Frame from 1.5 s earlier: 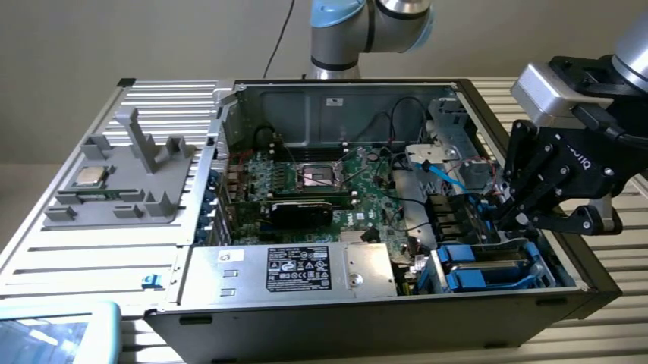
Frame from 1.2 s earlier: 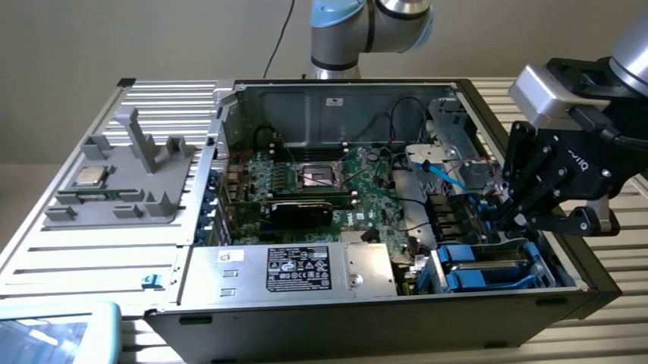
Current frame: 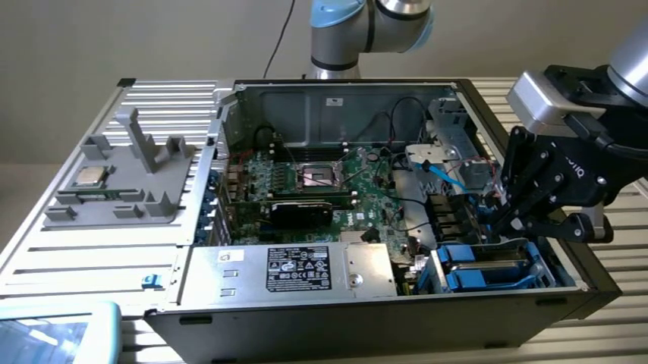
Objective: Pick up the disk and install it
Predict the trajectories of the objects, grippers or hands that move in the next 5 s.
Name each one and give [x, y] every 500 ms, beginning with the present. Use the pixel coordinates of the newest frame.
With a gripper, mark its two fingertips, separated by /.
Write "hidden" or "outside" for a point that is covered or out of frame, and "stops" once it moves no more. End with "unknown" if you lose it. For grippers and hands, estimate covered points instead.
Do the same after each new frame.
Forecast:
black cable connector: [487, 232] [487, 234] [487, 236] [488, 239] [489, 241] stops
gripper: [501, 223]/[503, 226] [501, 225]/[503, 228] [501, 226]/[503, 230] [503, 230]/[504, 234] [504, 233]/[505, 237] [502, 234]/[504, 238] stops

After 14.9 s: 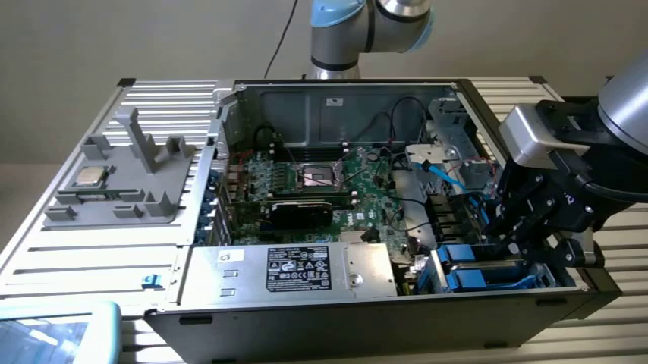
gripper: [496, 232]/[502, 247] [501, 224]/[508, 241] [511, 213]/[518, 231] [516, 203]/[525, 221] [515, 195]/[524, 213] [507, 192]/[516, 209] [501, 190]/[509, 207] stops

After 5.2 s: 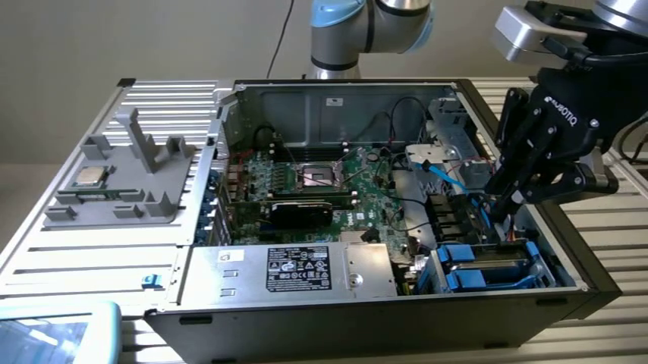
gripper: [496, 191]/[504, 207] [495, 195]/[504, 211] [492, 199]/[500, 215] [491, 200]/[499, 215] [490, 201]/[498, 216] [488, 200]/[497, 216] [488, 202]/[496, 217] [488, 204]/[495, 218] [490, 210]/[492, 214] stops

